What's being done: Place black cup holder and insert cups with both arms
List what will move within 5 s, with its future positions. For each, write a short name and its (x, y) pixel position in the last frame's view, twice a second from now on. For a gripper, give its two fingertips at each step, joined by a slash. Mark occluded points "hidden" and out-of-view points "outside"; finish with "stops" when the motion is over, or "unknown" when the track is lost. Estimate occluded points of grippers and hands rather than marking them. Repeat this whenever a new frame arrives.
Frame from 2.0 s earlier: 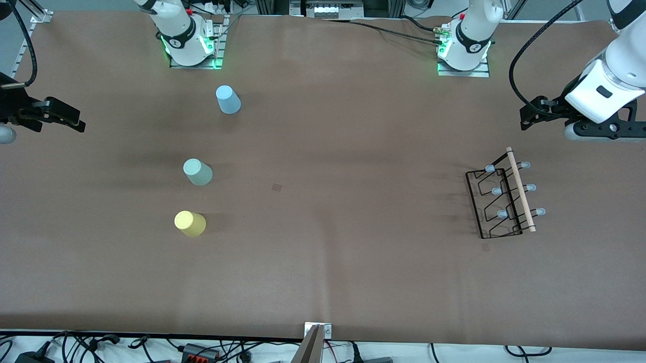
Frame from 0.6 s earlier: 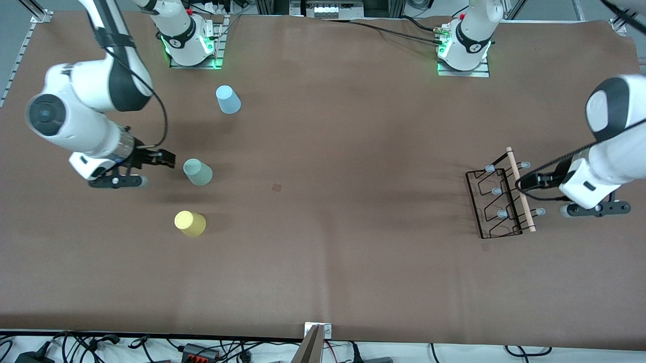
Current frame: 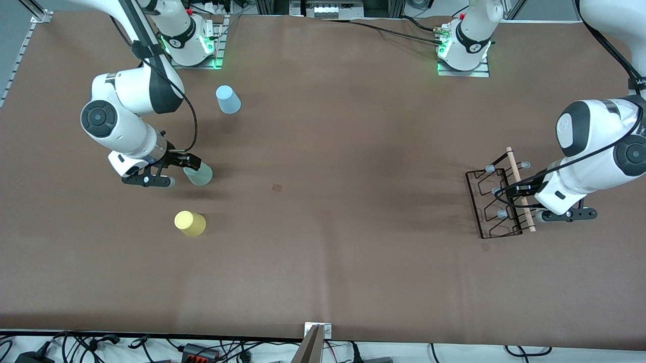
black wire cup holder with wooden handle: (502, 197) (502, 197) (497, 198) (476, 196) (397, 185) (371, 183) (347, 181) (328, 179) stops
pale green cup: (198, 171) (198, 171) (198, 171) (198, 171) (198, 171) (198, 172) (199, 173) (197, 172) (188, 162) (208, 138) (284, 125)
robot's left gripper: (509, 196)/(535, 194) (518, 196)/(525, 195) (519, 197)/(524, 197) (488, 194)/(493, 194) (404, 176)/(409, 177) (352, 174)/(357, 175) (330, 172)/(335, 172) (324, 170)/(330, 170) (321, 177)/(348, 177) (410, 174)/(445, 180) (480, 162)/(518, 169)
robot's right gripper: (168, 166)/(196, 168) (174, 171)/(201, 174) (177, 173)/(203, 175) (178, 172)/(204, 175) (180, 170)/(206, 173) (181, 170)/(207, 172) (182, 170)/(206, 172) (185, 172)/(203, 174) (171, 159)/(190, 161) (197, 130)/(216, 136) (275, 117)/(293, 126)

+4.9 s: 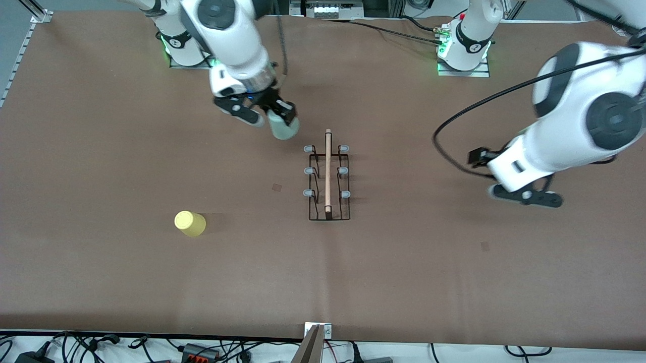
pale green cup: (283, 123) (298, 142) (308, 149) (310, 152) stops
yellow cup: (190, 223) (190, 223) (190, 223) (190, 223) (190, 223) (190, 223) (190, 223) (190, 223) (219, 209) (291, 178) (298, 183)
robot's left gripper: (473, 165)/(511, 171) (523, 128)/(563, 136) (534, 128)/(575, 135) (548, 132)/(588, 137) stops
robot's right gripper: (269, 115)/(287, 123) (290, 140)/(306, 149) (298, 140)/(314, 149) (260, 151)/(287, 160) (172, 188)/(202, 186) (165, 218)/(194, 212) (171, 225)/(199, 219) (178, 227)/(198, 223) (195, 209)/(216, 208) (281, 172)/(300, 177) (286, 178)/(305, 184)

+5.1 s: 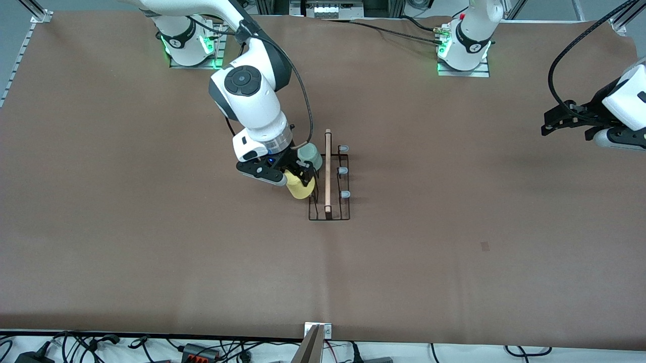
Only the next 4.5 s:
yellow cup: (299, 184) (304, 187) (308, 186) (309, 188) stops
robot's right gripper: (287, 178)/(306, 184) (291, 182)/(310, 187) (294, 181)/(314, 186) (274, 186)/(302, 192) (167, 168)/(202, 170) (35, 118)/(72, 128) (44, 116)/(82, 124) (38, 125)/(76, 130) stops

